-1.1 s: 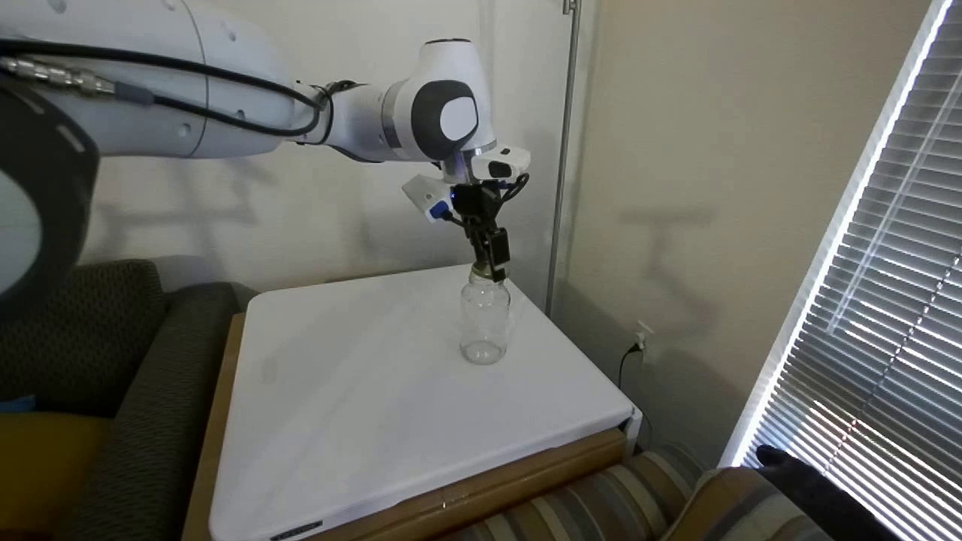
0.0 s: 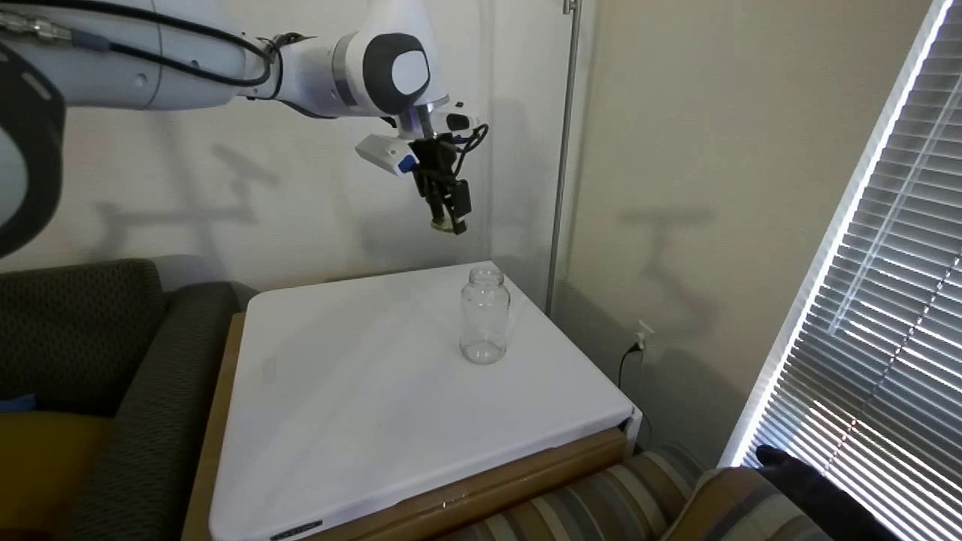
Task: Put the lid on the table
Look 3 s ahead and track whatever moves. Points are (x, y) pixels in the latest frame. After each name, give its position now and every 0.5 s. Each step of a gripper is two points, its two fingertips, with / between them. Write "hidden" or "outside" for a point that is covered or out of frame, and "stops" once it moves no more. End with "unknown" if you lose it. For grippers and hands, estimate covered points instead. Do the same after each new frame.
gold jar lid: (446, 225) (405, 232) (383, 257) (383, 294) (383, 332) stops
gripper: (460, 231)/(441, 220) (416, 235)/(396, 223) (397, 262)/(378, 250) (386, 311)/(369, 298) (389, 341)/(377, 325) stops

